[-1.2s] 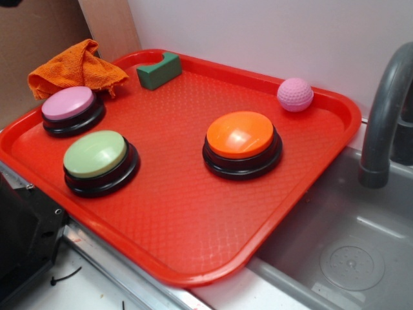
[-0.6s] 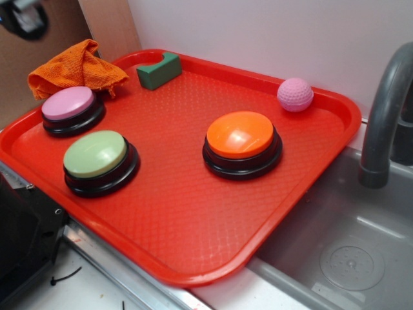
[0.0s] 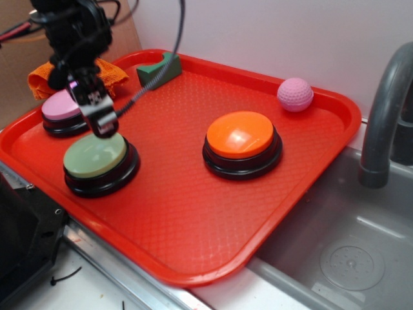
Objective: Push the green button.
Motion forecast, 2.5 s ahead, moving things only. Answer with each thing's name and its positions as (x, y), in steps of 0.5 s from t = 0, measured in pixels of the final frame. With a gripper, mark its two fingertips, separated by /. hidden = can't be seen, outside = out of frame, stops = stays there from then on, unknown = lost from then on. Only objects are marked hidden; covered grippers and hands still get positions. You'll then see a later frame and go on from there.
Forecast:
robot's right gripper: (92, 99)/(110, 124) (111, 131)/(126, 159) (114, 136)/(128, 166) (93, 94)/(110, 123) (76, 64)/(94, 92) (63, 59)/(82, 83)

